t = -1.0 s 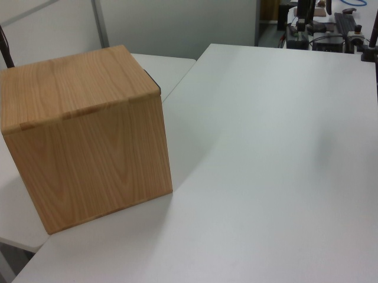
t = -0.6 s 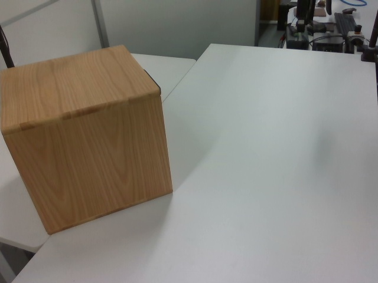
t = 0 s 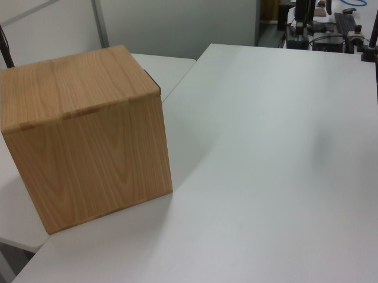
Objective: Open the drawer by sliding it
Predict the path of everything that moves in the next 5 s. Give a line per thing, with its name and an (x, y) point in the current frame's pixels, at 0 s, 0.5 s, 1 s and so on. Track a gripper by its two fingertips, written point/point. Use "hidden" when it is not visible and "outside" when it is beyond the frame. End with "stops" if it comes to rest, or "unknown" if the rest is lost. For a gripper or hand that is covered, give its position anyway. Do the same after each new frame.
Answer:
wooden drawer with black handle: (103, 108) (103, 108) (103, 108) (103, 108) (103, 108) (103, 108) (103, 108) (104, 108) (114, 105) (152, 96) (171, 91)
gripper: (302, 28)/(299, 35) (300, 31)/(299, 38) (281, 45)/(275, 45) (233, 58)/(215, 49) (190, 82)/(168, 71) (169, 91)/(146, 77) (162, 88)/(143, 75) (151, 85)/(148, 82) (158, 82)/(155, 80) (199, 72)/(196, 70) (217, 69)/(213, 67)

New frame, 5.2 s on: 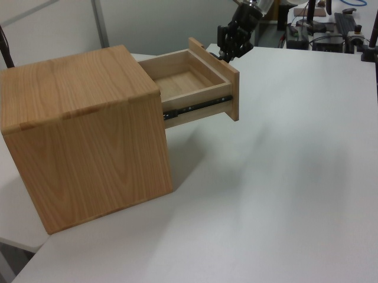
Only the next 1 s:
gripper: (222, 68)/(219, 66) (247, 56)/(231, 48) (285, 39)/(273, 47)

